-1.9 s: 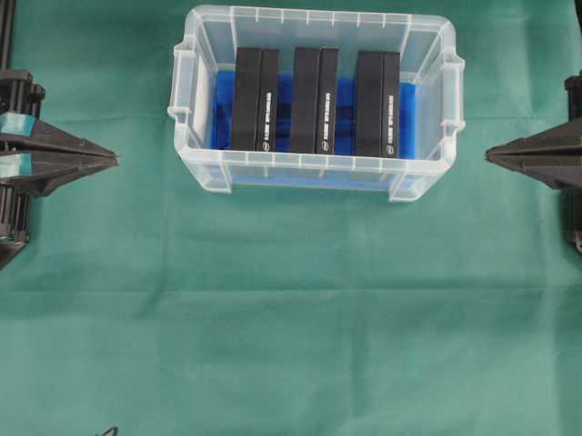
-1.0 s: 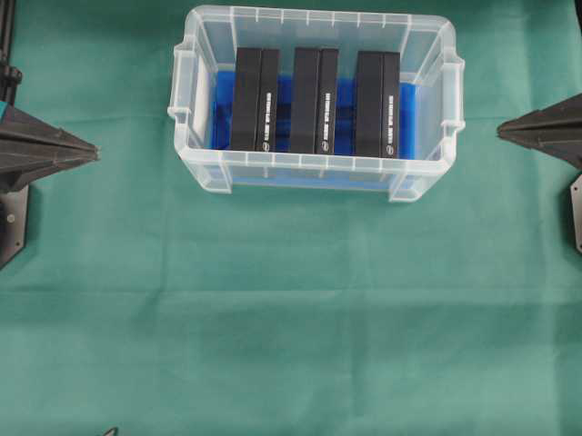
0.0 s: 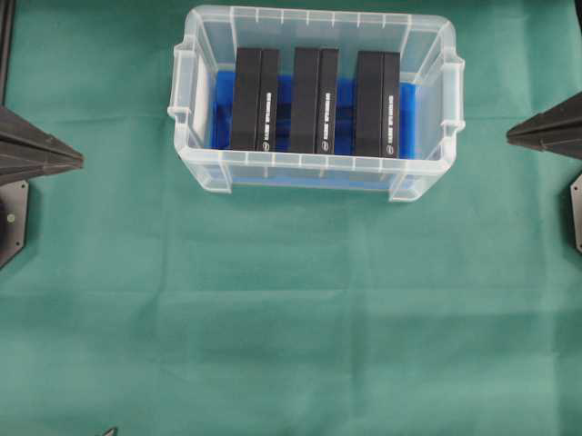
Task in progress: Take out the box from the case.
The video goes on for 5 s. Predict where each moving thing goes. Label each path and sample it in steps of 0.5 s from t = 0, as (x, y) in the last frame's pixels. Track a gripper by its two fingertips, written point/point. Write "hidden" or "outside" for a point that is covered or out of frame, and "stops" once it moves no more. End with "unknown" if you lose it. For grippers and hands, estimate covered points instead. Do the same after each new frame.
left gripper: (83, 157)/(83, 166) (46, 167)/(46, 174) (25, 173)/(25, 179) (18, 186)/(15, 193) (7, 173)/(4, 180) (15, 90)/(9, 92) (39, 58)/(33, 58) (52, 73)/(46, 73) (59, 70)/(54, 70) stops
right gripper: (507, 141)/(507, 134) (532, 158)/(532, 151) (549, 164)/(549, 158) (566, 178)/(566, 171) (575, 173)/(578, 167) (573, 87)/(579, 84) (560, 57)/(573, 55) (560, 57)/(573, 54) (554, 63)/(573, 60) (554, 67)/(577, 64) (557, 70)/(580, 66)

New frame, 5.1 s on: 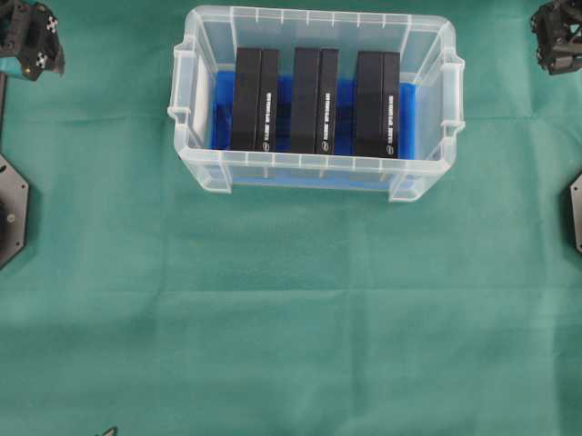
left gripper: (63, 73)/(57, 73) (64, 73)/(58, 73) (68, 74)/(60, 74) (70, 75)/(60, 75) (70, 75)/(60, 75) (70, 76)/(60, 76) (70, 76)/(60, 76) (70, 76)/(60, 76) (71, 79)/(61, 79) (74, 82)/(64, 82) (77, 83)/(67, 84)
right gripper: (558, 70)/(580, 66) (557, 67)/(580, 64) (511, 62)/(580, 60) (396, 63)/(483, 58) (327, 66)/(412, 62) (281, 70)/(362, 66) (278, 69)/(360, 65) (278, 69)/(360, 65) (276, 73)/(358, 69) (276, 86)/(356, 81) (279, 100)/(355, 94)

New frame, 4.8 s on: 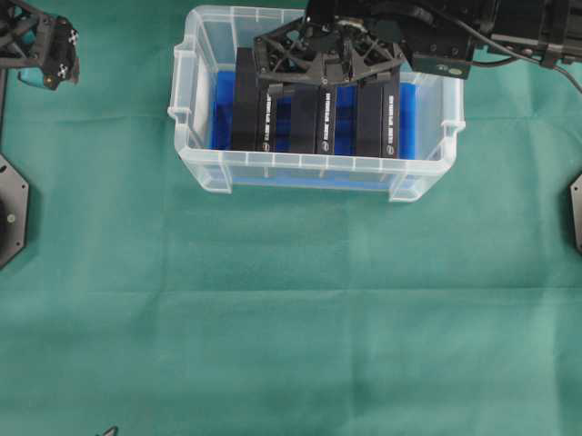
black rectangular box: (315, 103) (315, 103) (315, 103) (315, 103) (316, 104) (318, 98) (319, 87) (319, 60) stops
right gripper: (279, 94)/(356, 89) (279, 108)/(354, 102) (282, 115)/(354, 110) (287, 117)/(347, 112) (292, 118)/(341, 114) (293, 104)/(341, 100) (293, 81)/(345, 79) (289, 45)/(350, 43) (290, 43)/(353, 41) (290, 43)/(353, 41) (289, 49)/(352, 47)

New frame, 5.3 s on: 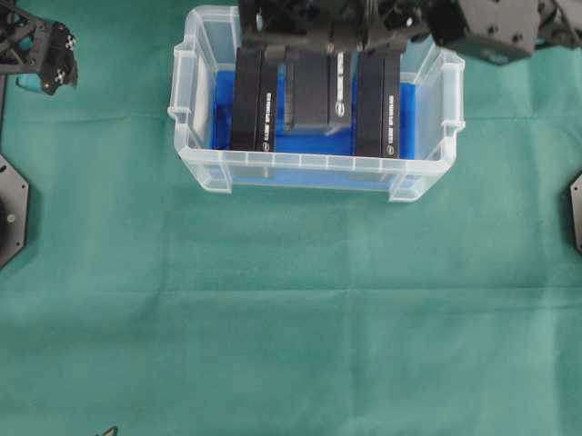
black rectangular box: (320, 67) (325, 157) (325, 231) (323, 262) (320, 280) (319, 291) (317, 295) (317, 294) (317, 287) stops
left gripper: (75, 86)/(65, 86) (75, 86)/(65, 86) (75, 86)/(65, 86) (76, 85)/(66, 86) (77, 86)/(67, 86) (80, 85)/(70, 86) (88, 84)/(78, 84) stops
right gripper: (286, 58)/(352, 56) (292, 165)/(357, 163) (291, 242)/(360, 238) (290, 273)/(356, 268) (292, 290)/(348, 284) (294, 299)/(344, 293) (293, 302)/(343, 296) (290, 303)/(346, 295) (277, 303)/(357, 291) (276, 300)/(359, 288) (272, 292)/(364, 280)

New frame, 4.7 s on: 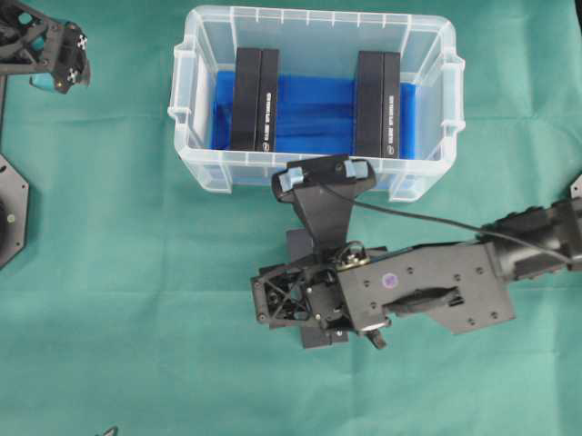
left gripper: (88, 84)/(78, 85) (87, 85)/(77, 85) (86, 85)/(76, 86) (86, 87)/(76, 88) (88, 94)/(78, 95) (92, 102)/(82, 103) (93, 104)/(83, 105) (95, 106)/(85, 107) (95, 107)/(85, 108) (127, 96)/(59, 84) (195, 97)/(116, 81)
right gripper: (276, 299)/(359, 287) (269, 287)/(367, 275) (300, 278)/(406, 265) (392, 271)/(495, 259) (497, 256)/(580, 249) (515, 221)/(580, 212) (533, 145)/(580, 137) (547, 87)/(580, 79) (547, 88)/(580, 80) (541, 87)/(580, 80) (537, 88)/(580, 81)

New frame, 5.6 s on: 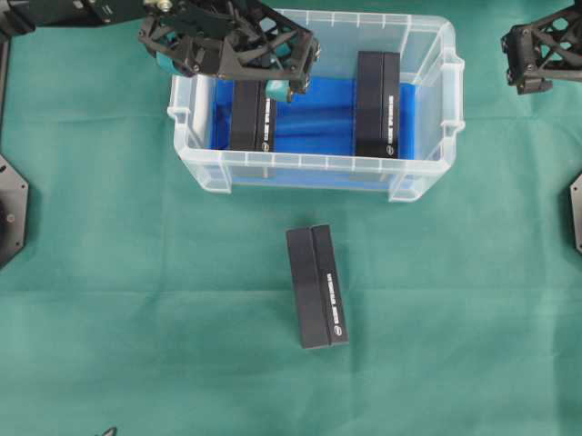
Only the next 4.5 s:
left gripper: (279, 97)/(186, 78) (278, 97)/(185, 78) (277, 97)/(185, 78) (276, 97)/(183, 78) (273, 98)/(182, 81) (279, 105)/(192, 92) (286, 113)/(202, 101) (286, 117)/(205, 105) (287, 121)/(209, 109) (287, 124)/(212, 113)

